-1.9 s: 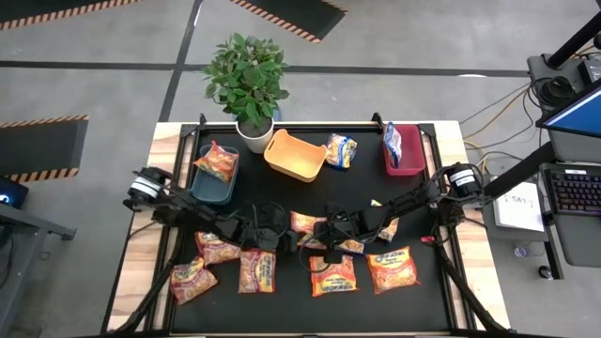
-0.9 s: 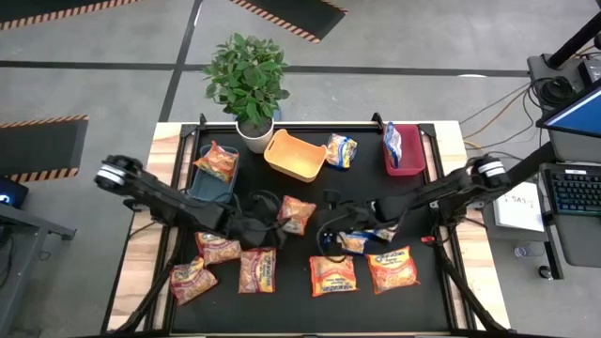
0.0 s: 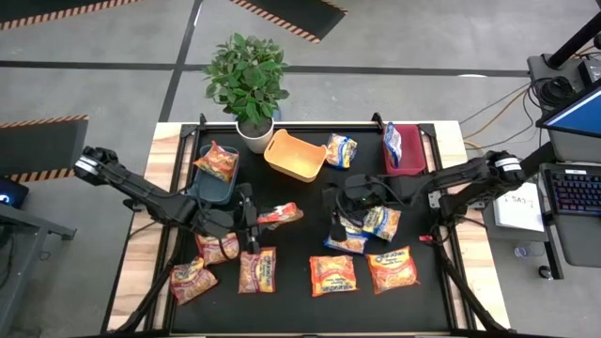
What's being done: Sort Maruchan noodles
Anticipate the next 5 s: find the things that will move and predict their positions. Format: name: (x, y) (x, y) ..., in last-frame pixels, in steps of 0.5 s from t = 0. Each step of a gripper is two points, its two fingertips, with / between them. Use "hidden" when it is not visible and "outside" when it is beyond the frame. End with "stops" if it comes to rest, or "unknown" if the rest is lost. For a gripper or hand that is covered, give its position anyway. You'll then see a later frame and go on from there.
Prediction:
orange ramen packet: (280, 216) (280, 216) (275, 214) (257, 198) (239, 187) (220, 178) (211, 178) (209, 189) stops
left gripper: (279, 222)/(278, 224) (279, 222)/(278, 224) (274, 219)/(273, 223) (239, 179)/(247, 201) (221, 159)/(231, 183) (213, 153)/(222, 168) (211, 151)/(221, 165) (211, 151)/(221, 165) (216, 157)/(224, 172) (228, 172)/(232, 189) (255, 224)/(254, 241)
right gripper: (306, 194)/(310, 216) (295, 195)/(302, 219) (286, 199)/(294, 217) (265, 194)/(268, 202) (246, 187)/(247, 191) (230, 177)/(231, 181) (220, 181)/(221, 186) (220, 188)/(219, 198) (228, 193)/(229, 208) (244, 205)/(247, 222) (288, 233)/(290, 245)

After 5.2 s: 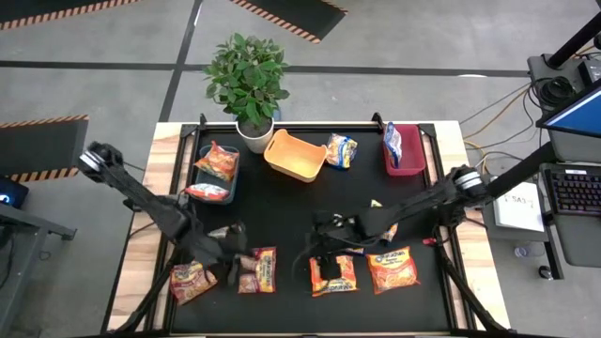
dark red ramen packet: (257, 270) (257, 268) (264, 227) (265, 227) (275, 228) (281, 229) (281, 229) (280, 229) (280, 229) (280, 227) (284, 218)
left gripper: (257, 255)/(254, 272) (267, 265)/(265, 273) (257, 251)/(262, 253) (251, 235)/(256, 239) (264, 226)/(267, 231) (268, 226)/(270, 231) (268, 229)/(269, 233) (270, 230)/(271, 234) (270, 230)/(271, 234) (269, 229)/(270, 232) (267, 220)/(268, 226)
right gripper: (306, 236)/(308, 248) (318, 240)/(320, 251) (316, 246)/(318, 255) (308, 225)/(311, 234) (305, 207)/(311, 218) (305, 207)/(313, 220) (299, 217)/(308, 229) (290, 226)/(297, 233) (285, 226)/(289, 231) (285, 222)/(287, 226) (289, 214)/(290, 218)

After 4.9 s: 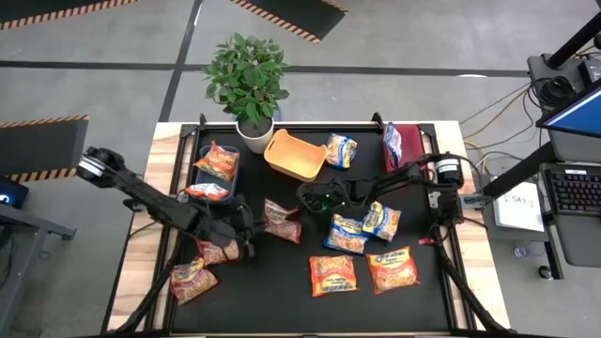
dark red ramen packet: (281, 221) (297, 206) (298, 218) (297, 219) (297, 218) (295, 211) (294, 206) (298, 178) (304, 163) (307, 164) (310, 165)
left gripper: (267, 223)/(268, 226) (270, 209)/(271, 223) (275, 202)/(278, 221) (280, 207)/(284, 225) (284, 215)/(288, 222) (282, 212)/(285, 215) (276, 206)/(283, 212) (264, 191)/(271, 202) (256, 183)/(262, 196) (253, 182)/(258, 196) (252, 182)/(255, 196)
right gripper: (285, 216)/(287, 220) (301, 207)/(302, 210) (306, 217)/(307, 221) (306, 218)/(307, 222) (305, 211)/(306, 223) (316, 192)/(321, 214) (310, 195)/(312, 208) (309, 174)/(310, 179) (311, 160)/(313, 164) (310, 164)/(313, 168) (310, 165)/(315, 171)

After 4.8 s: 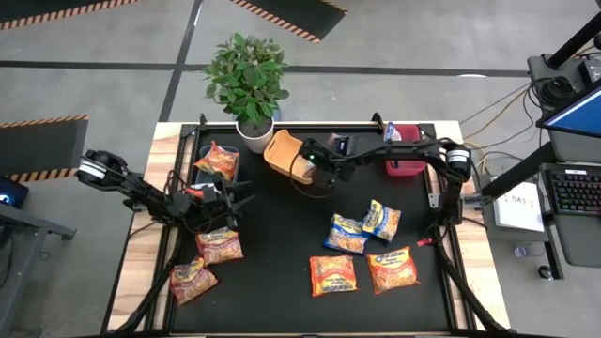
blue ramen packet: (341, 150) (341, 150) (341, 150) (341, 150) (336, 163) (329, 184) (320, 204) (321, 205) (319, 204) (314, 203) (318, 198)
left gripper: (252, 182)/(255, 196) (252, 182)/(255, 196) (252, 182)/(256, 197) (253, 182)/(256, 197) (253, 182)/(257, 197) (254, 182)/(257, 197) (284, 203)/(288, 214) (307, 214)/(309, 219) (312, 212)/(313, 216) (306, 214)/(307, 218) (298, 212)/(299, 216)
right gripper: (310, 166)/(313, 170) (311, 163)/(318, 172) (319, 155)/(330, 170) (330, 149)/(341, 163) (329, 157)/(340, 169) (322, 174)/(333, 185) (326, 184)/(337, 199) (330, 187)/(340, 202) (319, 192)/(329, 207) (314, 201)/(318, 206) (319, 194)/(324, 198)

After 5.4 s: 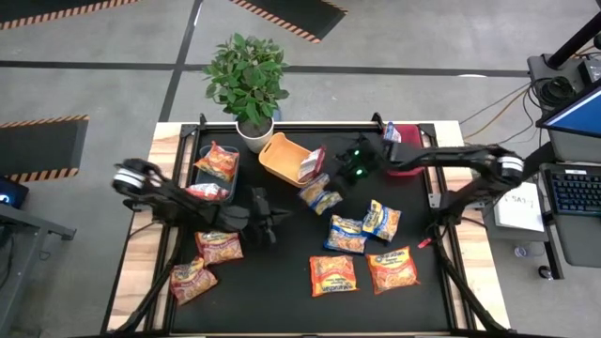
blue ramen packet: (320, 193) (381, 147) (407, 135) (406, 138) (403, 141) (402, 143) (405, 142) (408, 141) stops
left gripper: (292, 211)/(293, 215) (281, 208)/(282, 212) (280, 209)/(281, 213) (281, 210)/(281, 213) (281, 210)/(281, 214) (282, 210)/(282, 214) (282, 210)/(282, 214) (282, 211)/(282, 214) (281, 211)/(281, 215) (282, 218)/(282, 222) (283, 239)/(283, 243)
right gripper: (324, 188)/(328, 192) (380, 145)/(384, 147) (405, 134)/(410, 134) (405, 136)/(410, 136) (401, 138)/(407, 138) (399, 140)/(406, 139) (398, 139)/(410, 136) (396, 133)/(412, 128) (392, 120)/(413, 114) (364, 167)/(379, 166) (352, 221)/(361, 227)

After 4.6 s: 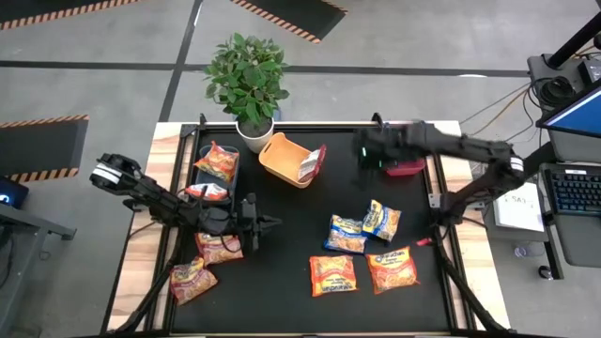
orange ramen packet: (333, 275) (333, 275) (333, 275) (329, 273) (321, 271) (314, 269) (315, 269) (315, 269) (316, 269) stops
left gripper: (282, 220)/(282, 223) (284, 244)/(284, 248) (283, 259)/(282, 263) (290, 266)/(289, 270) (294, 269)/(294, 274) (297, 273)/(296, 277) (307, 273)/(305, 277) (306, 271)/(305, 275) (307, 269)/(305, 274) (310, 268)/(308, 273) (312, 268)/(310, 272)
right gripper: (358, 179)/(370, 180) (350, 232)/(359, 238) (347, 259)/(354, 267) (344, 271)/(349, 278) (337, 273)/(340, 279) (329, 272)/(332, 279) (329, 272)/(332, 279) (328, 272)/(331, 279) (329, 272)/(332, 279) stops

